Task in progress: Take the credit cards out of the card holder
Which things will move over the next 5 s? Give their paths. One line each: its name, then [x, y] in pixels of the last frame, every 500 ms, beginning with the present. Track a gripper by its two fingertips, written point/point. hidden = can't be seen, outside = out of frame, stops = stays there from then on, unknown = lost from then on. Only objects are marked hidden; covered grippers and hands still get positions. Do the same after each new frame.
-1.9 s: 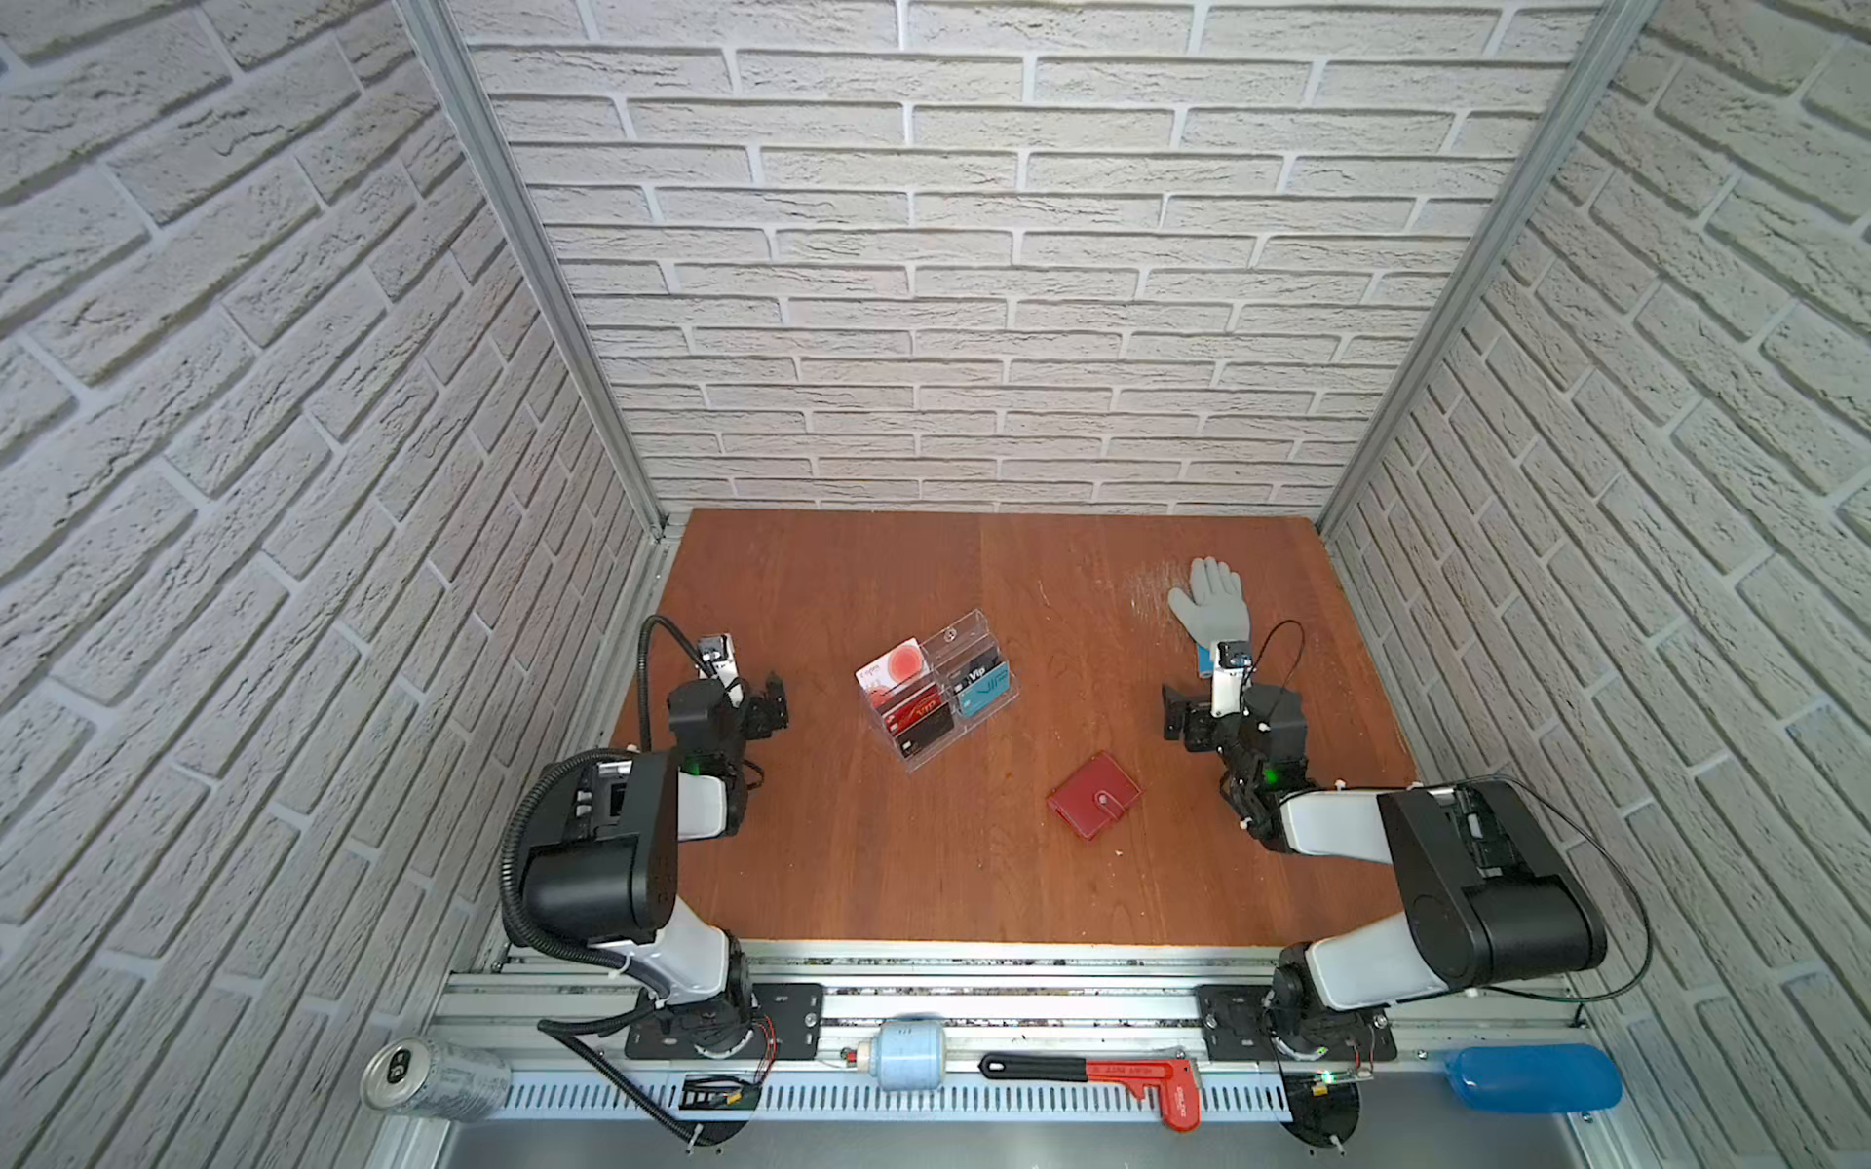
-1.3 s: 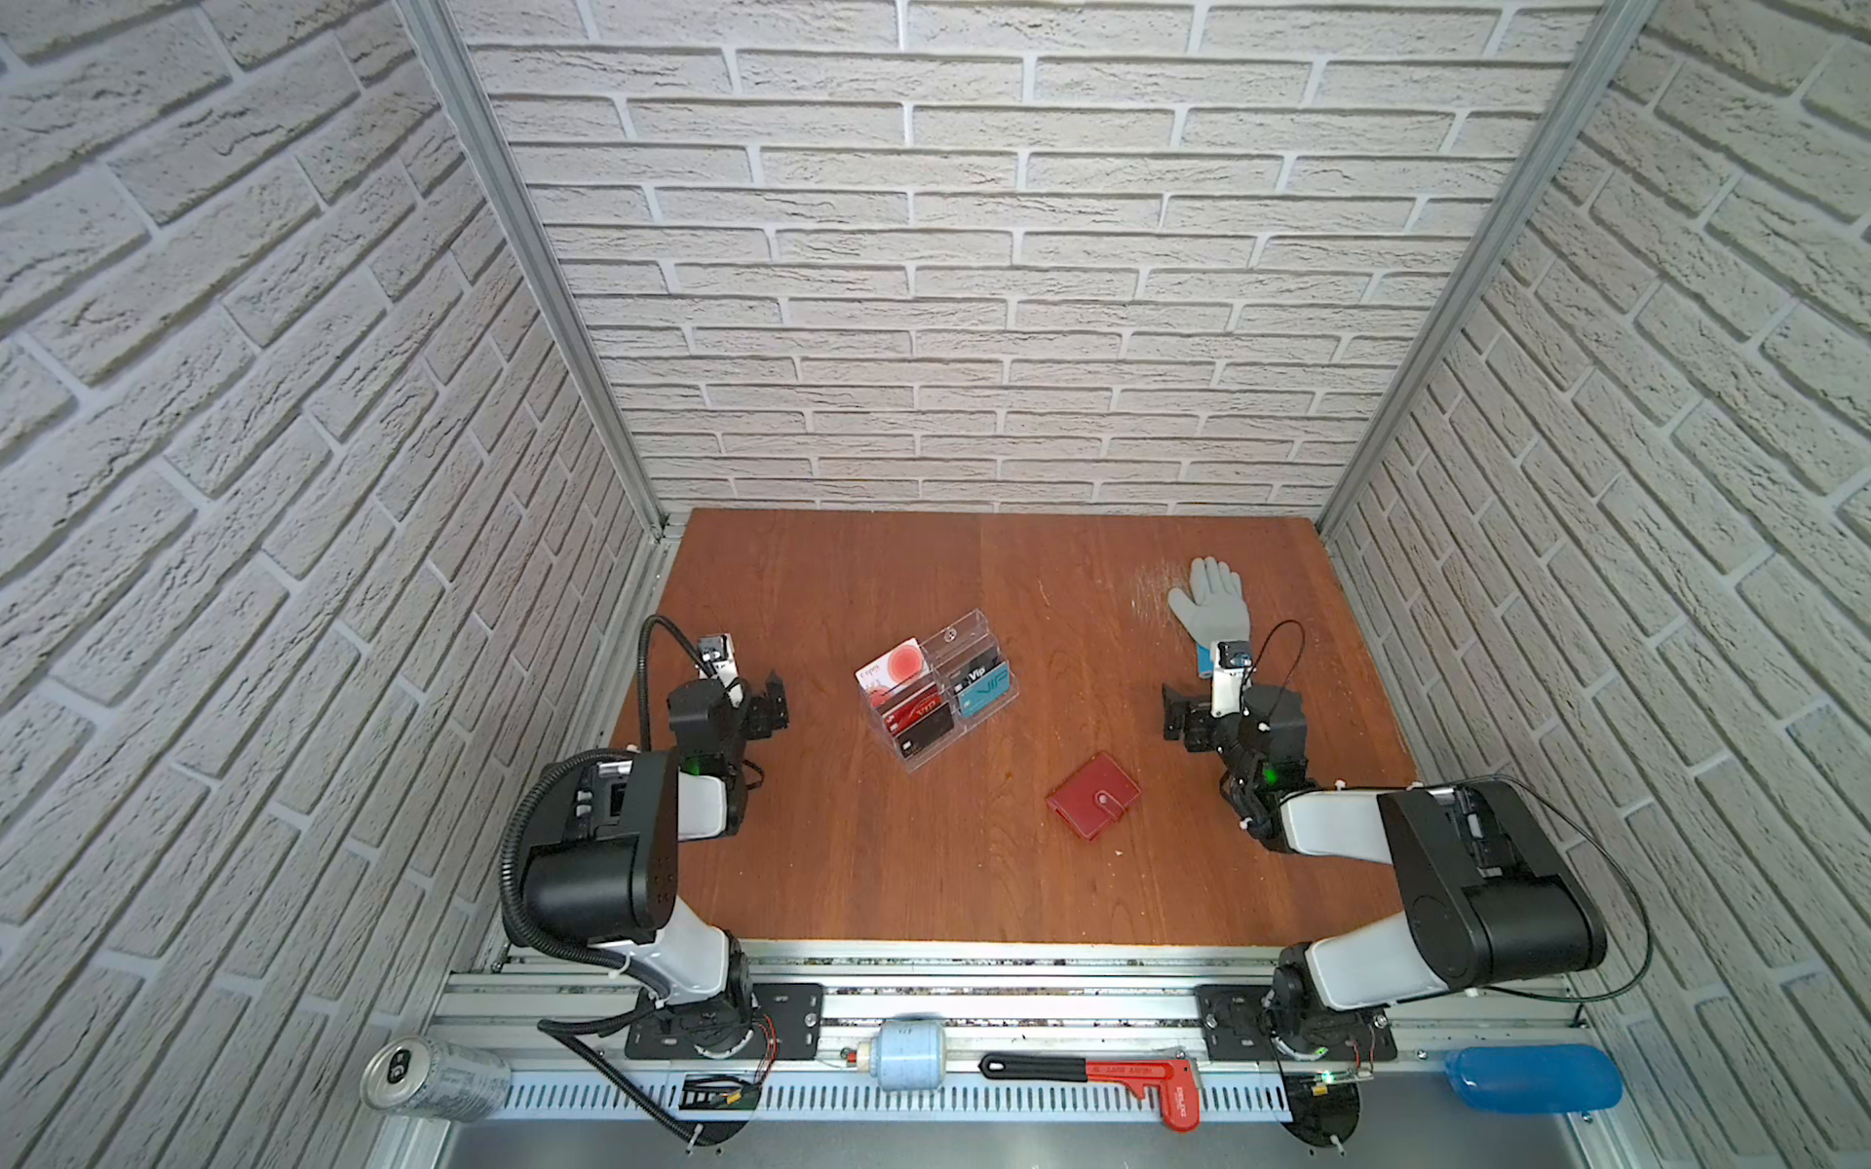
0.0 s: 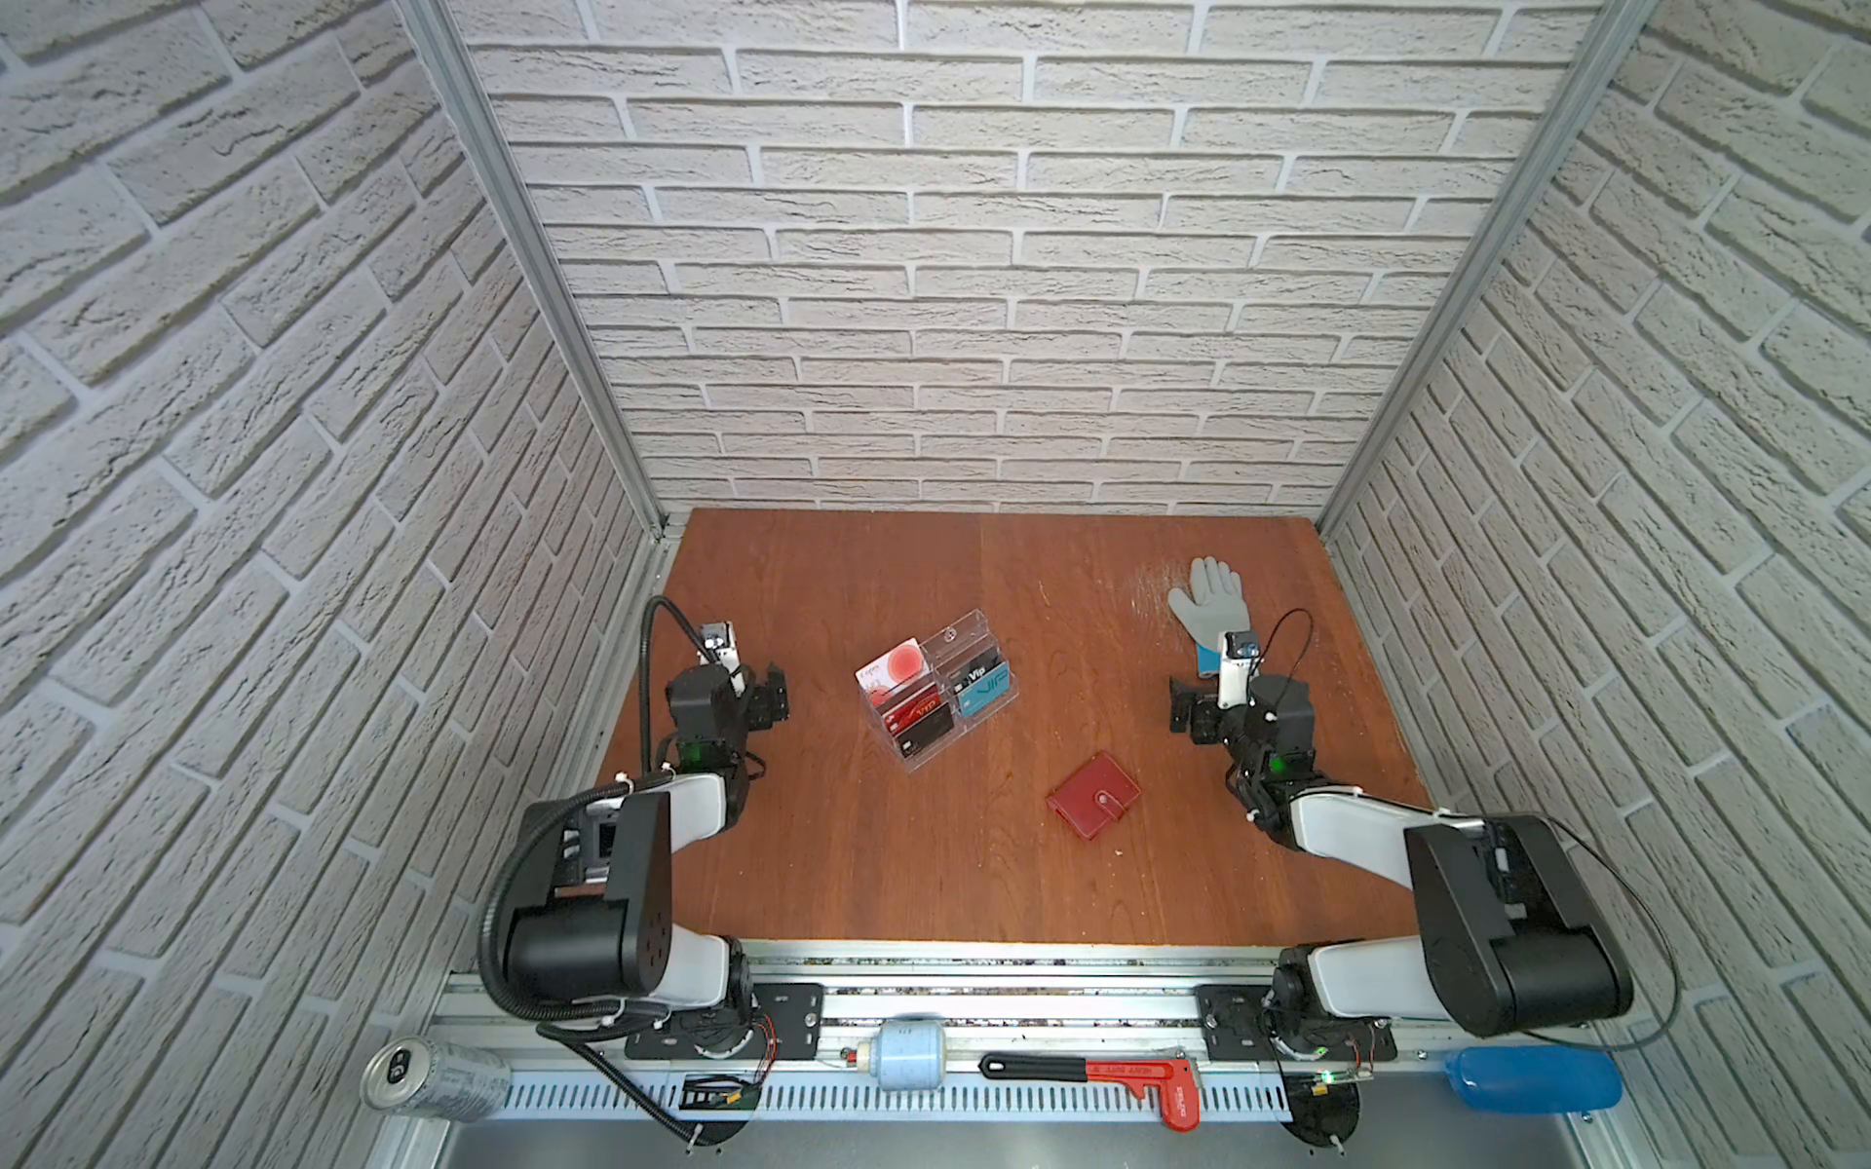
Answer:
clear acrylic card organizer: [935, 690] [935, 690] [935, 690] [935, 690] [948, 674] [961, 658] [972, 646] stops
left gripper: [786, 710]/[778, 669] [813, 690]/[798, 643] [889, 725]/[880, 684] [901, 734]/[889, 698] [916, 705]/[903, 669] [932, 677]/[918, 640] [944, 655]/[930, 617] [935, 673]/[918, 638] [998, 741]/[1002, 704] [1011, 765]/[1020, 727] [1007, 773]/[1015, 735]
right gripper: [1172, 725]/[1172, 681] [1190, 672]/[1199, 631] [1093, 696]/[1076, 655] [1023, 696]/[1006, 663] [1019, 695]/[1001, 662] [1015, 693]/[997, 661] [1016, 697]/[998, 665] [1067, 699]/[1061, 662] [1111, 776]/[1109, 738] [1095, 803]/[1092, 767] [1060, 786]/[1055, 755]

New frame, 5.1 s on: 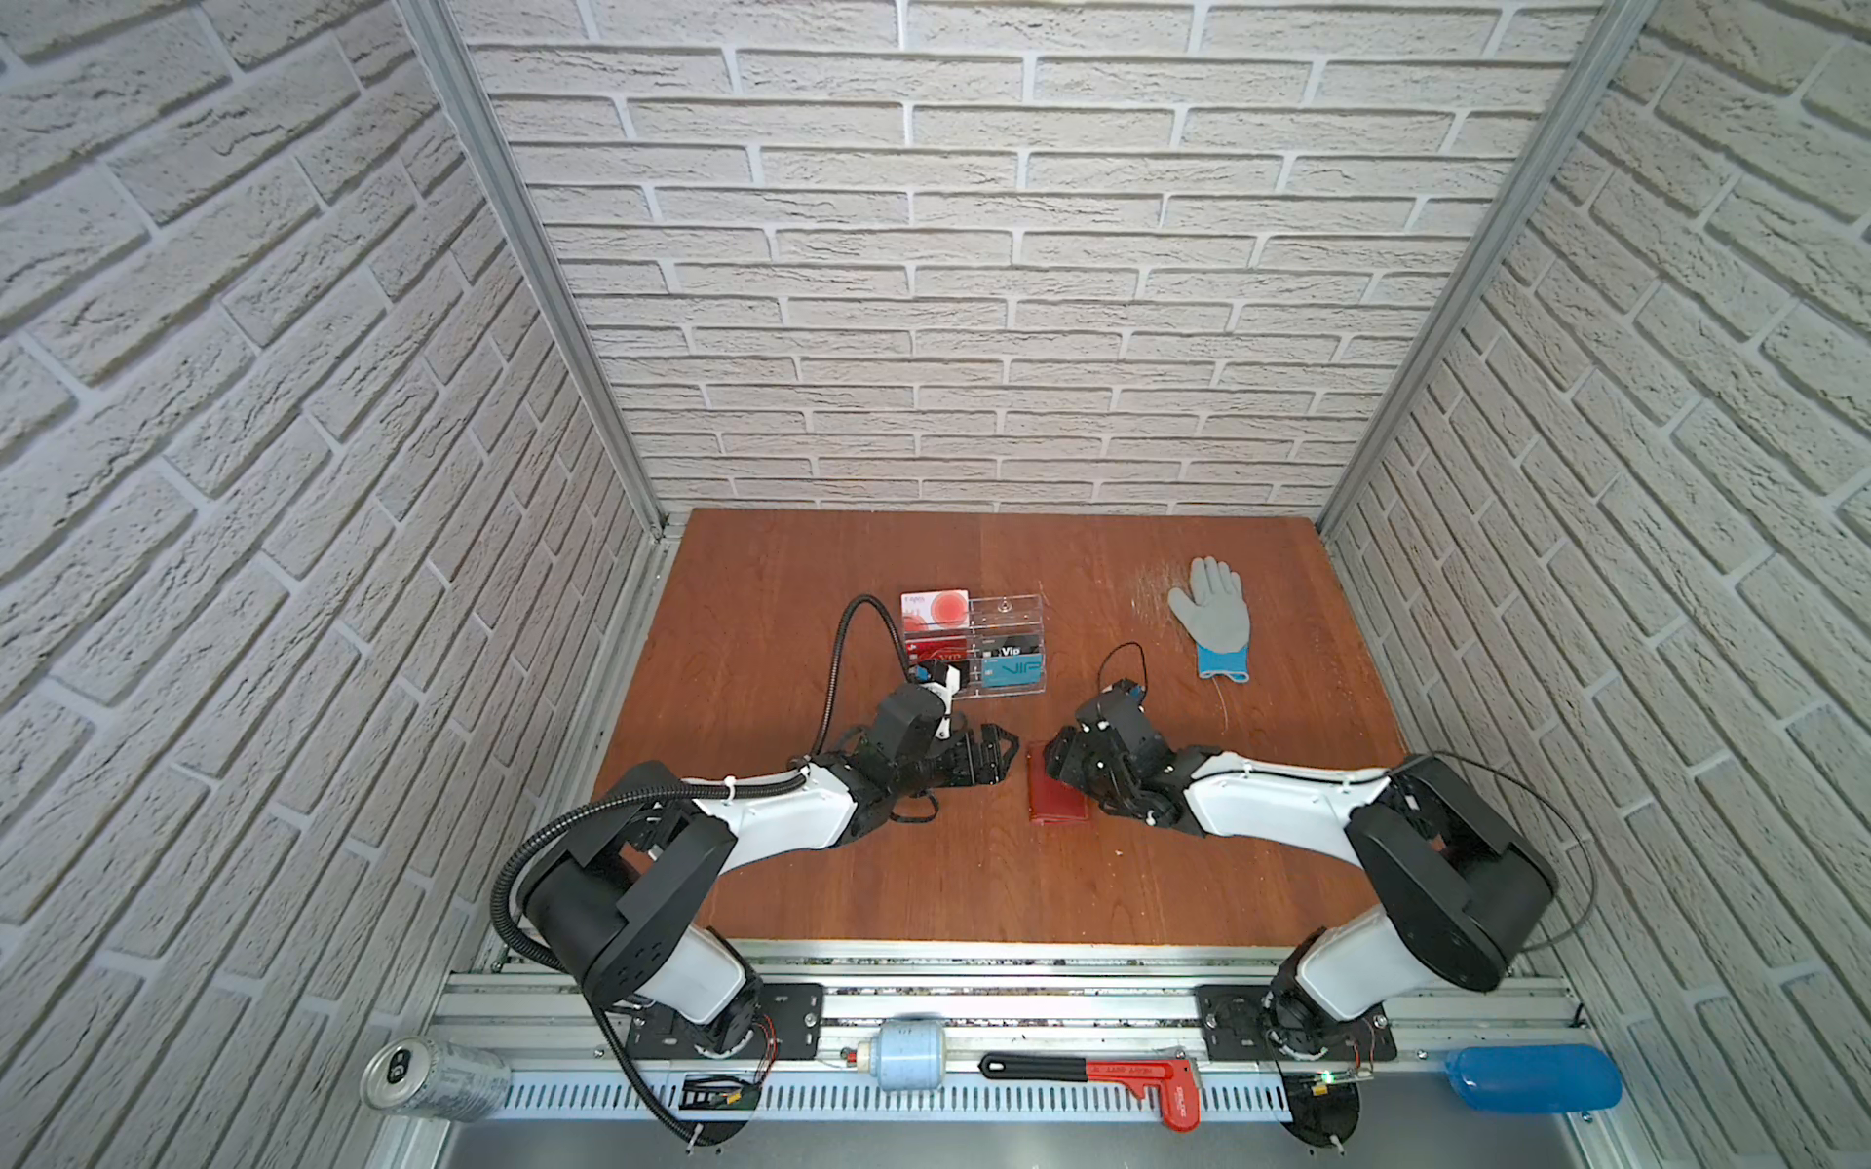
red card holder wallet: [1055, 783] [1038, 777] [1038, 777] [1044, 783] [1049, 774] [1052, 770] [1038, 761] [1019, 752] [1009, 745] [998, 737] [996, 730]
left gripper: [1006, 774]/[1014, 736] [985, 766]/[994, 728] [997, 774]/[1011, 742] [1023, 783]/[1038, 754] [1038, 751]/[1055, 722] [1009, 741]/[1024, 715] [997, 738]/[1013, 712] [991, 737]/[1008, 711] [982, 734]/[1000, 710] [970, 744]/[983, 721] [965, 745]/[976, 721]
right gripper: [1052, 774]/[1047, 745] [1020, 745]/[1014, 719] [1058, 786]/[1052, 754] [1052, 807]/[1044, 772] [1061, 807]/[1052, 774] [1064, 802]/[1052, 772] [1049, 789]/[1038, 762] [1031, 774]/[1019, 750] [1020, 766]/[1009, 745] stops

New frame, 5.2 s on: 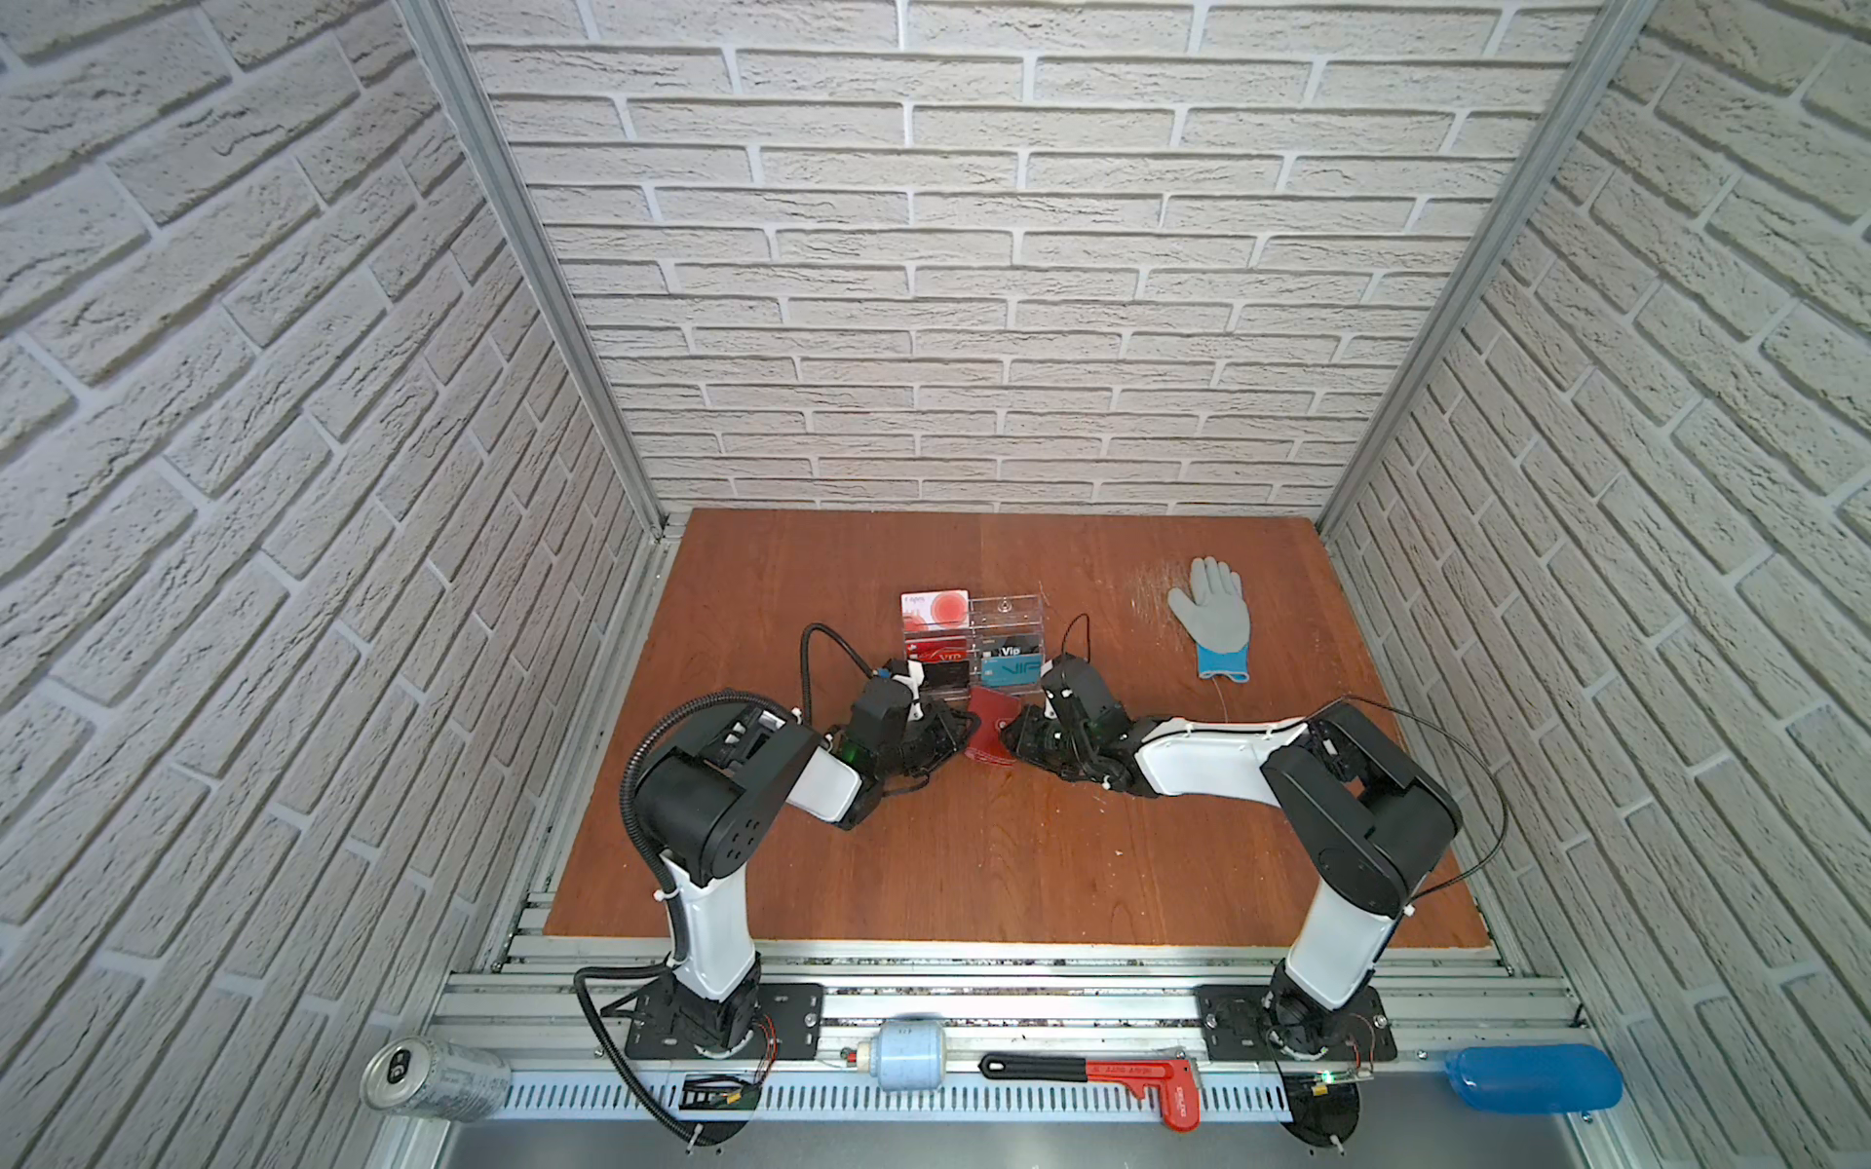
right gripper: [1011, 751]/[1000, 731] [1026, 744]/[1013, 719] [1041, 738]/[1026, 707] [1033, 739]/[1017, 709] [1020, 742]/[1003, 715] [1014, 744]/[999, 719] [1010, 747]/[997, 723] [1009, 748]/[998, 725] [1009, 748]/[1000, 725] [1026, 746]/[1022, 723] [1040, 748]/[1037, 725]

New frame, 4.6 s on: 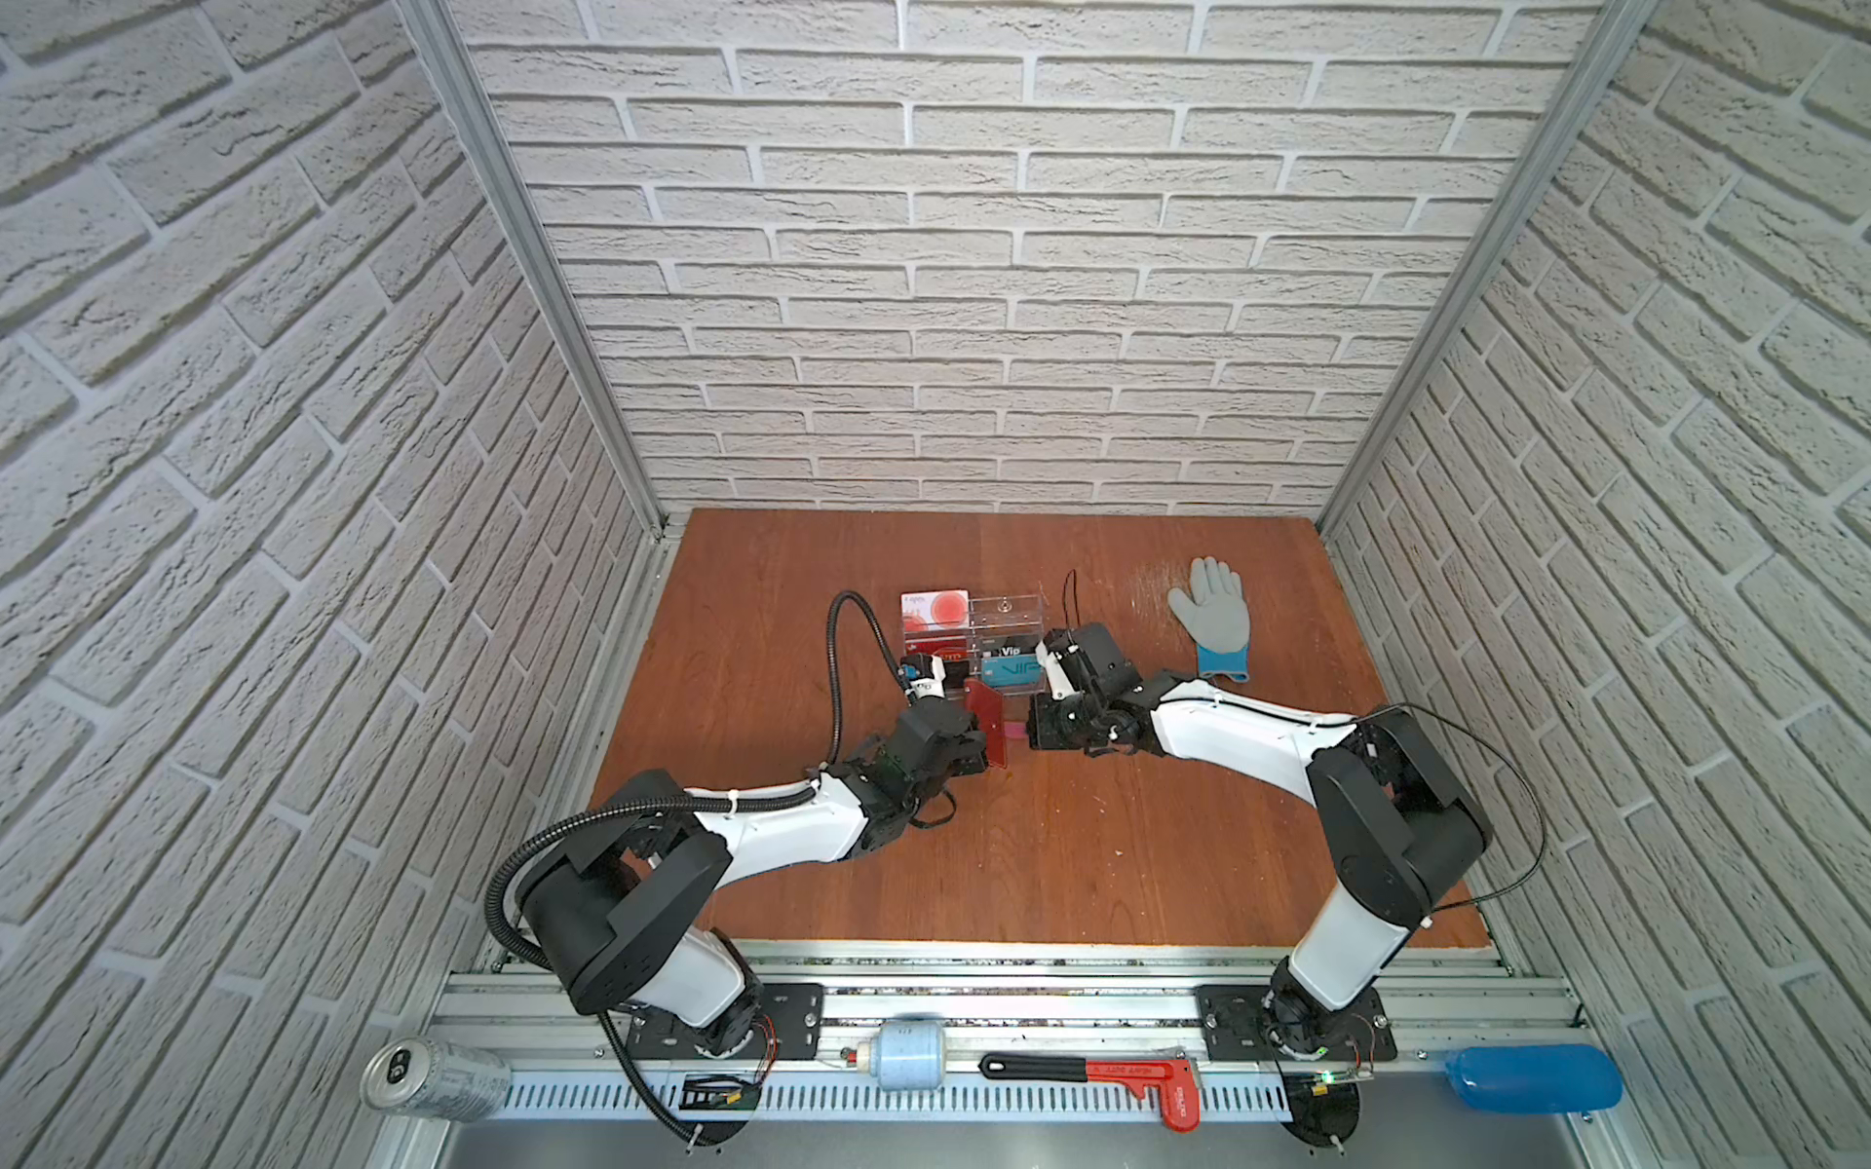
red card holder wallet: [994, 728] [1004, 732] [1011, 738] [1014, 741] [1014, 739] [1017, 741] [1023, 742] [1032, 748] [1023, 763] stops
right gripper: [1032, 745]/[1029, 722] [1043, 749]/[1041, 726] [1052, 750]/[1048, 725] [1057, 748]/[1049, 720] [1060, 747]/[1046, 716] [1061, 745]/[1044, 713] [1061, 745]/[1047, 716] [1076, 748]/[1064, 722] [1067, 745]/[1052, 725] [1059, 751]/[1047, 734] [1055, 755]/[1044, 740]

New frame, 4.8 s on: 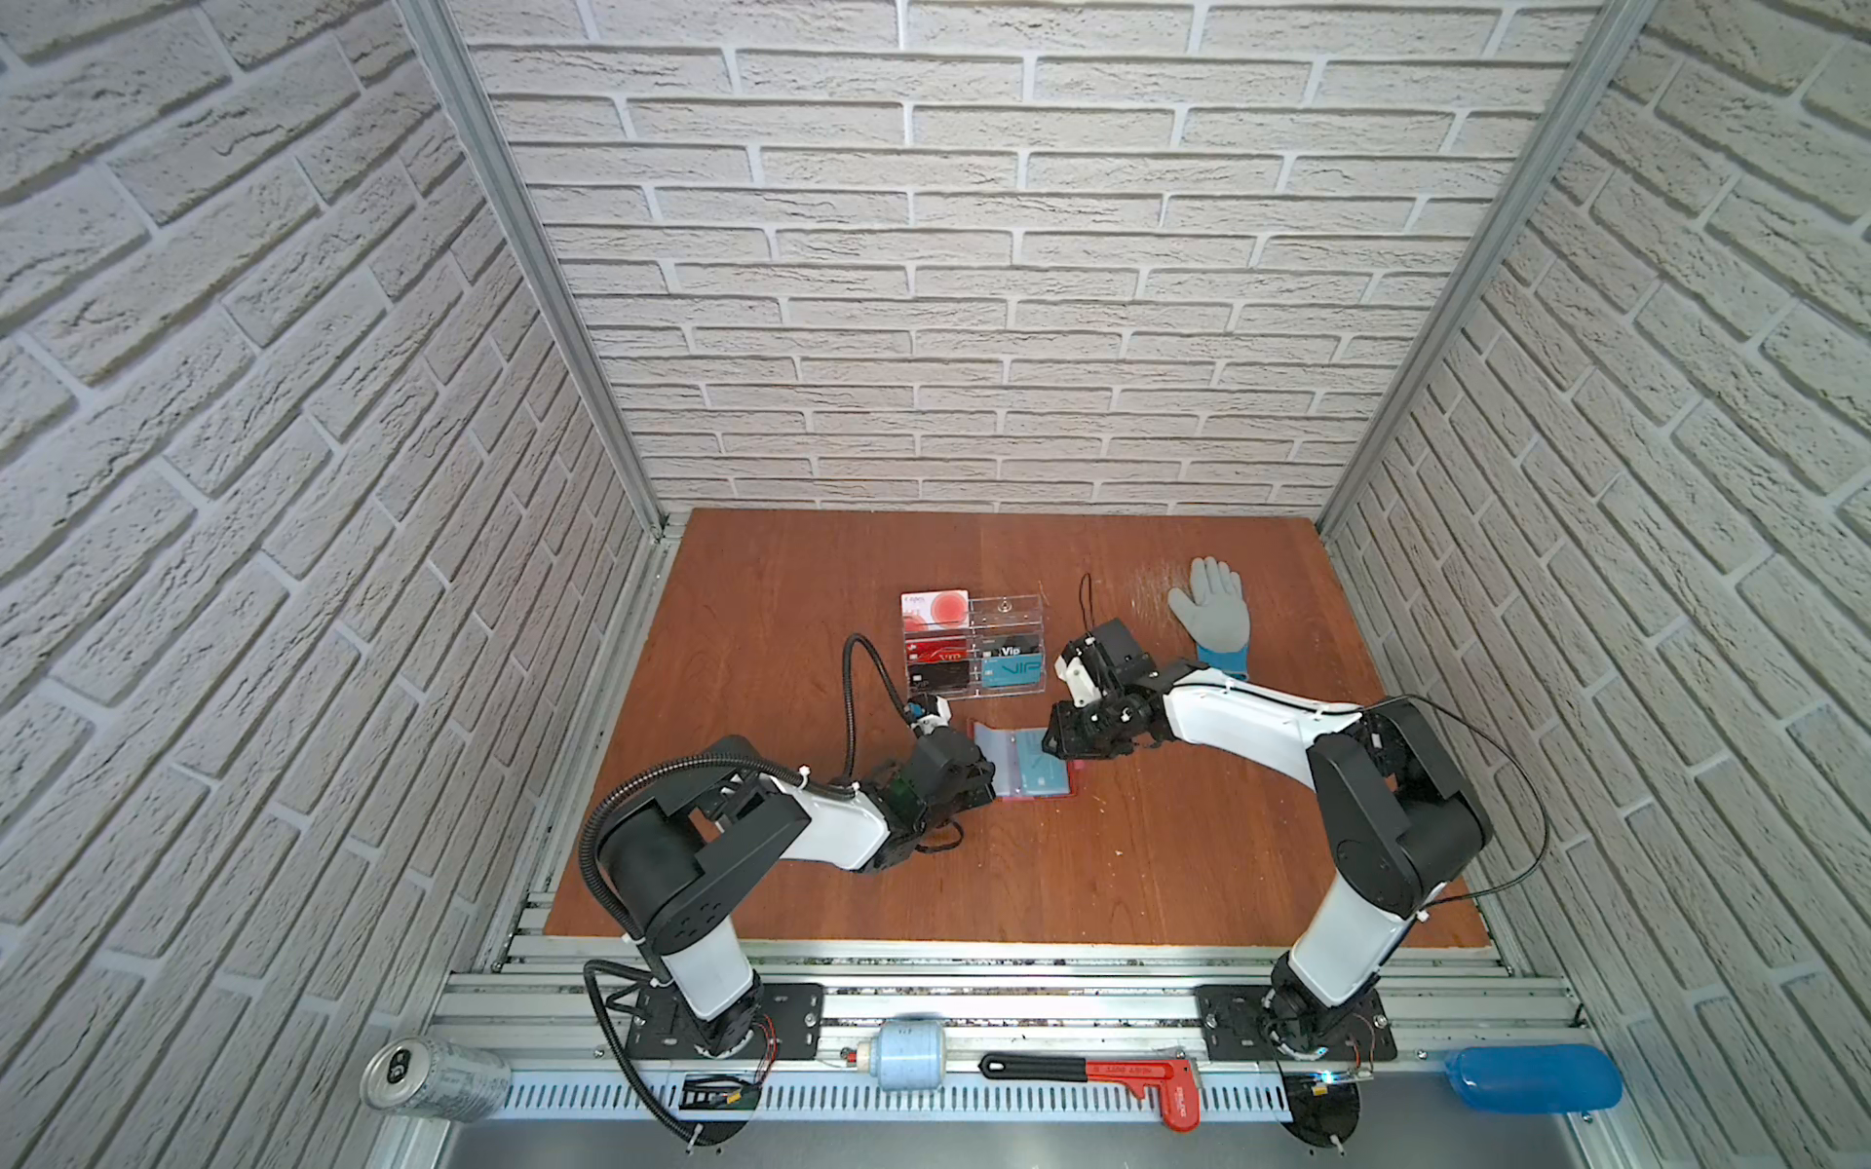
right gripper: [1055, 754]/[1044, 739] [1054, 756]/[1044, 741] [1053, 758]/[1044, 743] [1052, 760]/[1044, 745] [1048, 759]/[1038, 743] [1044, 757]/[1033, 740] [1035, 754]/[1020, 737] [1025, 753]/[1007, 739] stops

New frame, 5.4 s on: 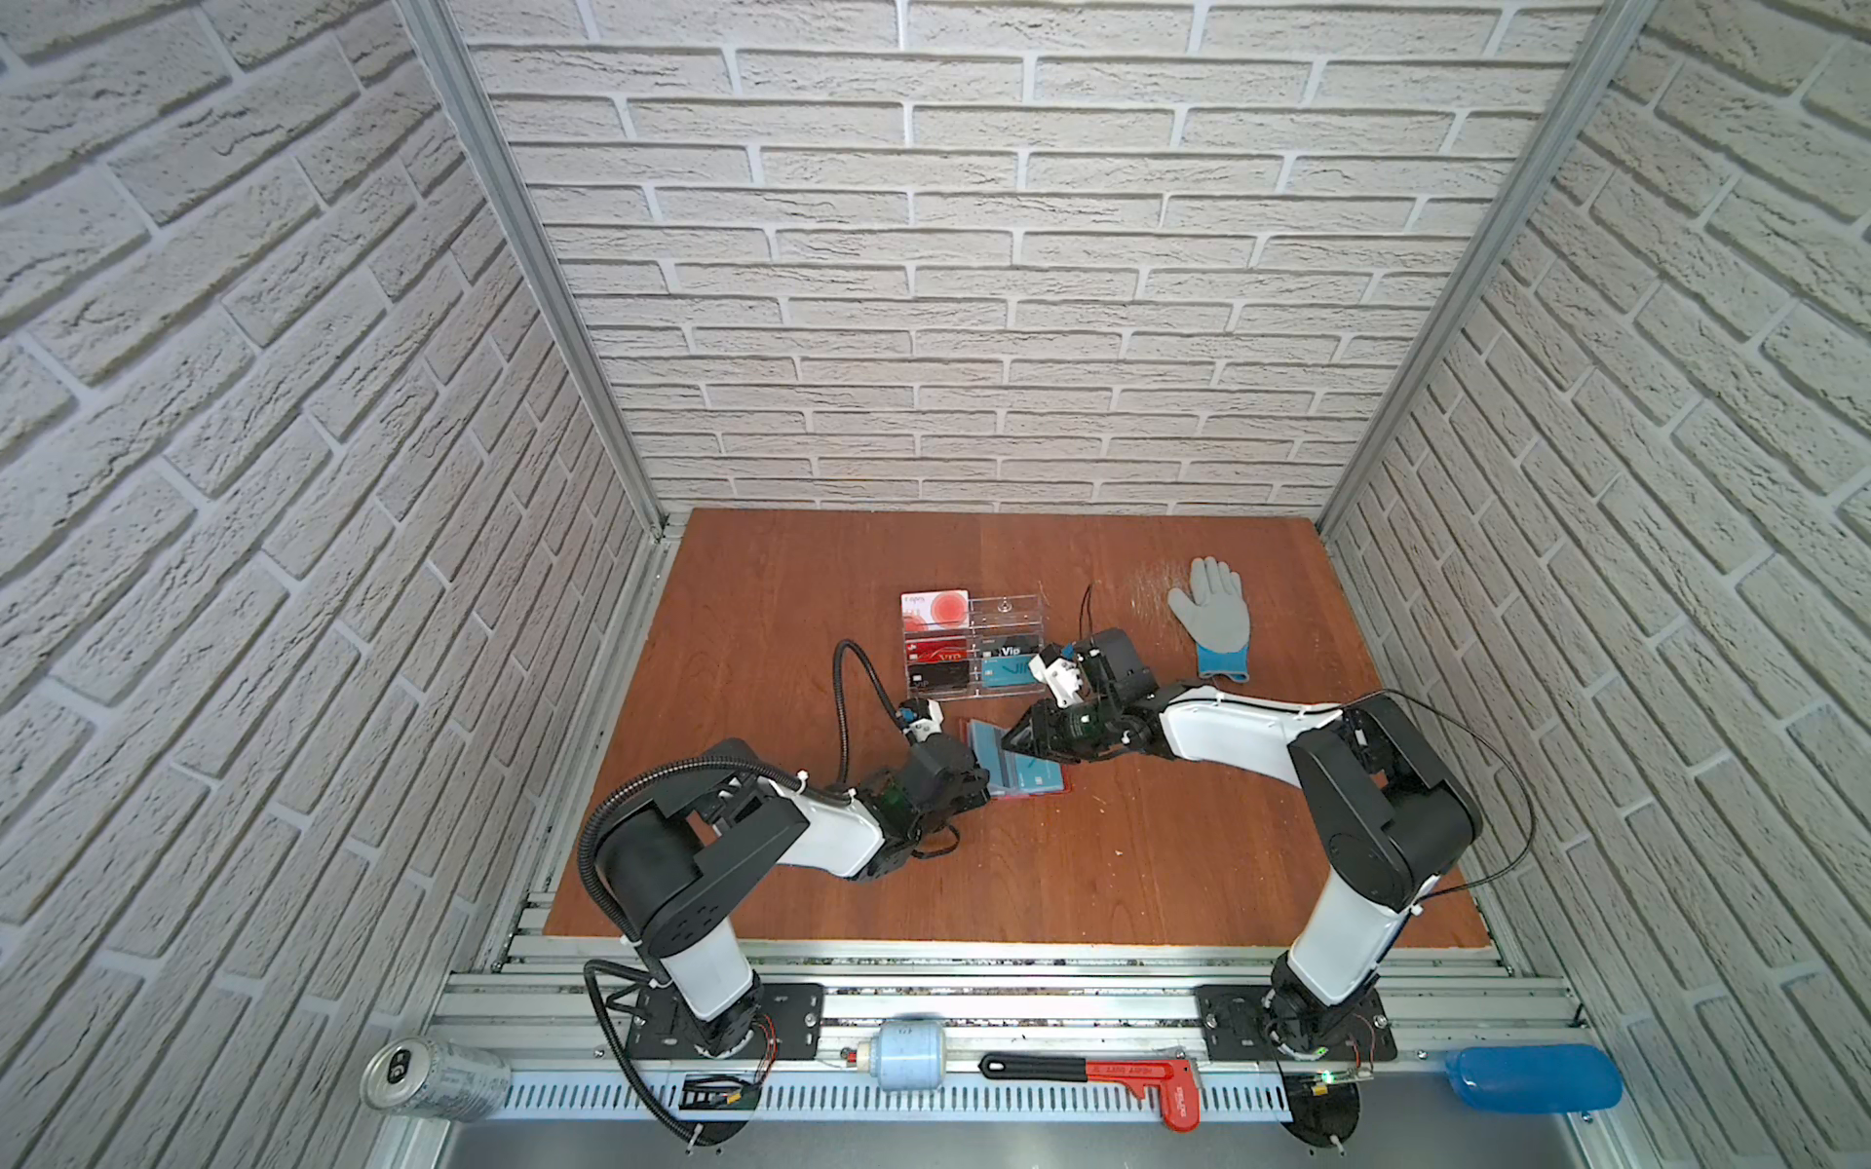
right gripper: [1020, 754]/[1003, 739] [1023, 748]/[1006, 734] [1020, 742]/[1003, 728] [1017, 740]/[1000, 728] [1017, 742]/[1000, 731] [1015, 742]/[1000, 731] [1014, 742]/[1000, 731] [1014, 742]/[1000, 728] [1023, 742]/[1006, 728] [1032, 742]/[1014, 728] [1052, 734]/[1035, 719]

